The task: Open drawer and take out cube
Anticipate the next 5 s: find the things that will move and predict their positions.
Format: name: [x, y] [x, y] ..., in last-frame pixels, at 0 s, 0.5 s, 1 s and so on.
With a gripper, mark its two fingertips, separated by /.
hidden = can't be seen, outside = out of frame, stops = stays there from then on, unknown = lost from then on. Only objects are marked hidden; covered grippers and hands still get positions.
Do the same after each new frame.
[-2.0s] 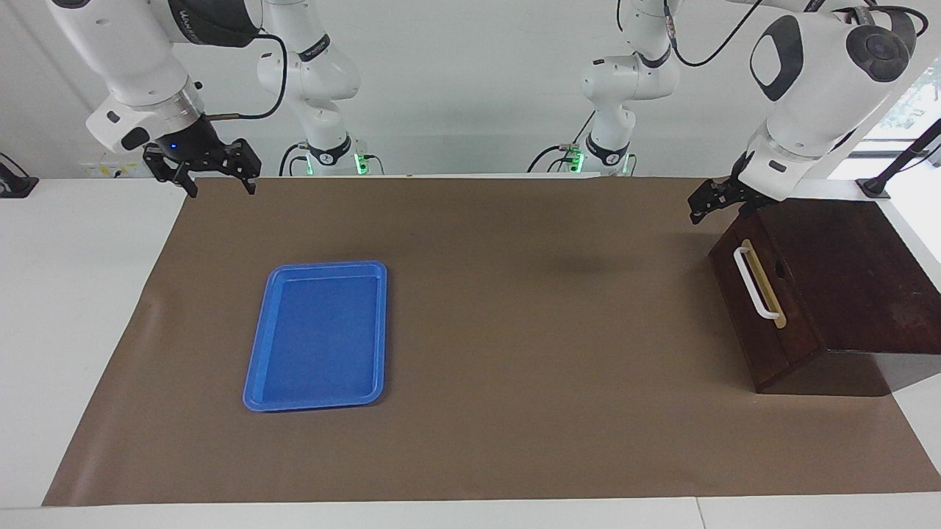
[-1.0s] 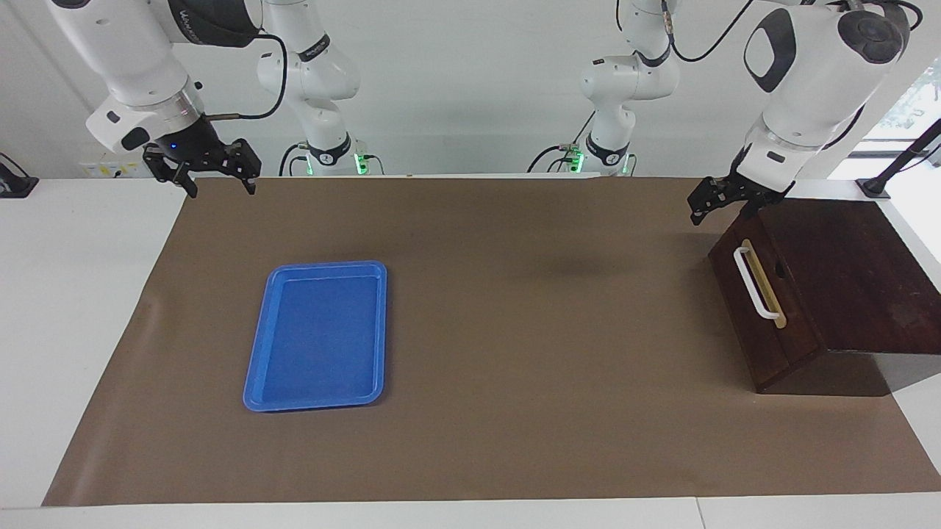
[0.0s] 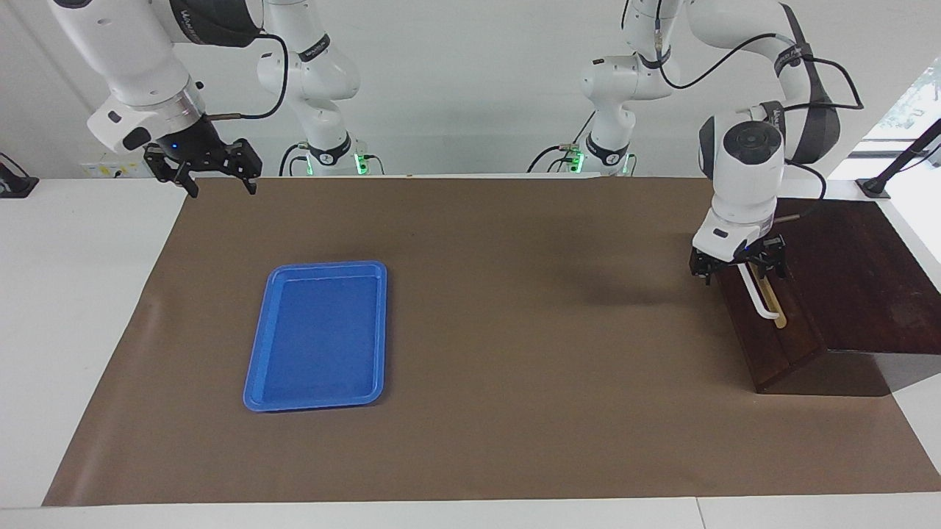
wooden drawer with white handle: [820, 291] [820, 291] [771, 291] [748, 291] stops
yellow cube: hidden hidden [729, 263] [729, 263] [729, 263] [729, 263] [729, 263] [729, 263] [729, 263] [725, 260] [744, 243]
robot's left gripper: [711, 292]/[761, 286] [709, 297]/[758, 293] [648, 302]/[694, 298] [634, 300]/[678, 296] [651, 283]/[696, 270] [736, 275]/[749, 240] [762, 272]/[745, 235] [759, 271]/[728, 240] [748, 273]/[718, 243] [741, 268]/[724, 251] [765, 252]/[744, 233]
robot's right gripper: [197, 193]/[251, 190] [197, 193]/[252, 190] [198, 193]/[252, 190] [198, 193]/[252, 190] [198, 193]/[252, 190] [198, 193]/[252, 190] [198, 193]/[252, 190] [197, 193]/[251, 190] [198, 193]/[252, 191] [234, 189]/[279, 197] [300, 190]/[329, 209]

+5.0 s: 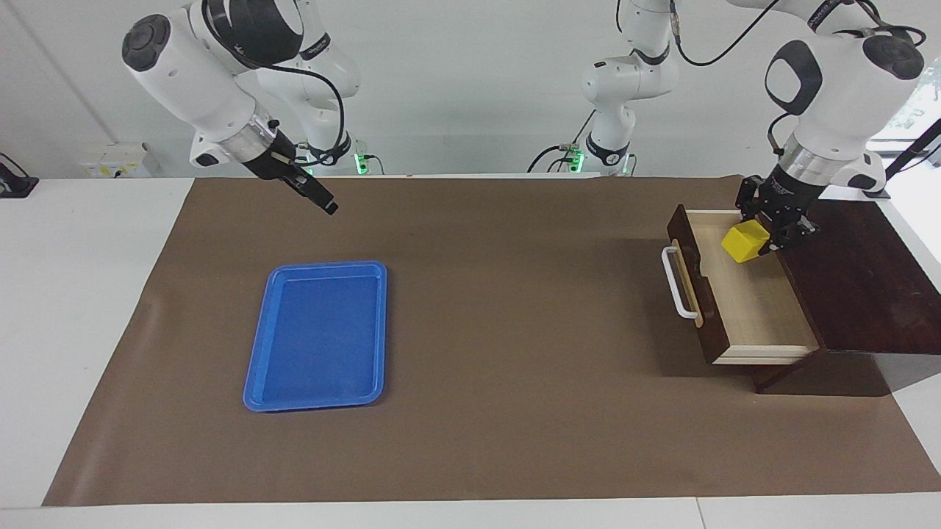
yellow cube: [745, 241] [617, 246] [551, 254] [512, 259] stops
robot's left gripper: [763, 250]/[743, 231] [601, 263]/[591, 242] [523, 271]/[515, 251] stops
robot's right gripper: [308, 190]/[336, 211] [416, 216]/[431, 248] [480, 220]/[490, 253] [471, 225]/[480, 258] [466, 233]/[474, 268] [481, 236]/[496, 268] [486, 242]/[497, 276] [491, 245]/[502, 280] [497, 242]/[508, 277] [502, 242]/[513, 276] [504, 249]/[512, 275]

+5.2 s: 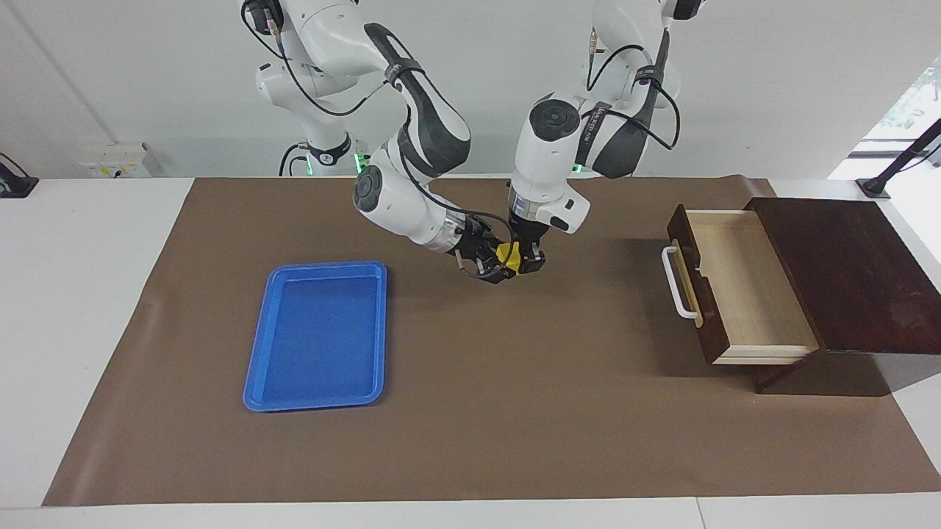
wooden drawer with white handle: [748, 291] [748, 291] [748, 291] [748, 291] [748, 291] [795, 291] [819, 291] stops
yellow cube: [509, 259] [509, 259] [511, 259] [507, 263] [452, 289] [370, 309] [329, 316] stops
robot's left gripper: [524, 273]/[516, 253] [523, 273]/[516, 253] [548, 280]/[533, 245] [647, 303]/[621, 267] [699, 313]/[672, 279] [759, 310]/[731, 275] [779, 305]/[757, 270] [724, 280]/[724, 243] [706, 227]/[732, 202] [695, 208]/[738, 200] [690, 207]/[736, 206]
robot's right gripper: [504, 249]/[512, 275] [506, 254]/[512, 274] [506, 255]/[512, 275] [500, 260]/[506, 281] [434, 290]/[435, 313] [352, 310]/[351, 333] [328, 309]/[327, 330] [327, 310]/[326, 330] [325, 302]/[325, 337] [324, 299]/[332, 331] [279, 270]/[311, 289]

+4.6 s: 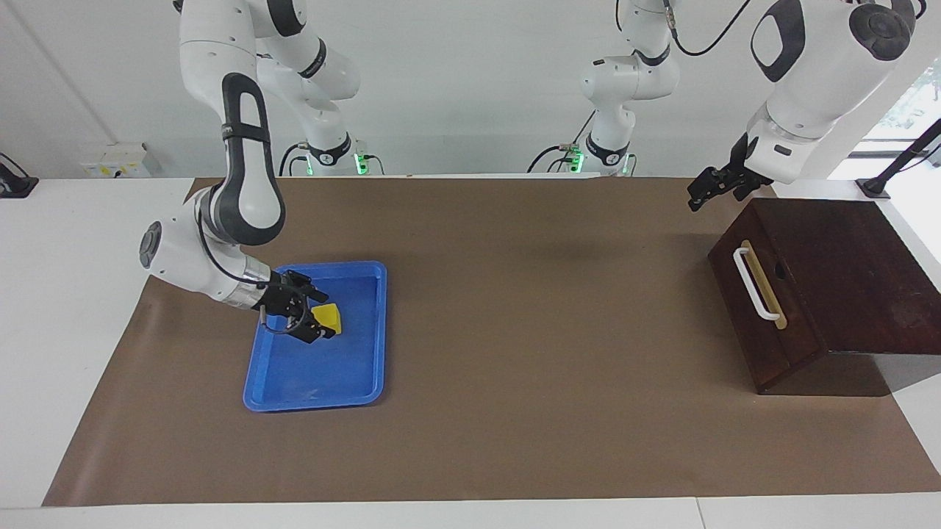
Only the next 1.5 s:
robot's right gripper: [318, 294]/[328, 325] [269, 268]/[306, 282] [218, 215]/[271, 212] [211, 190]/[264, 187]

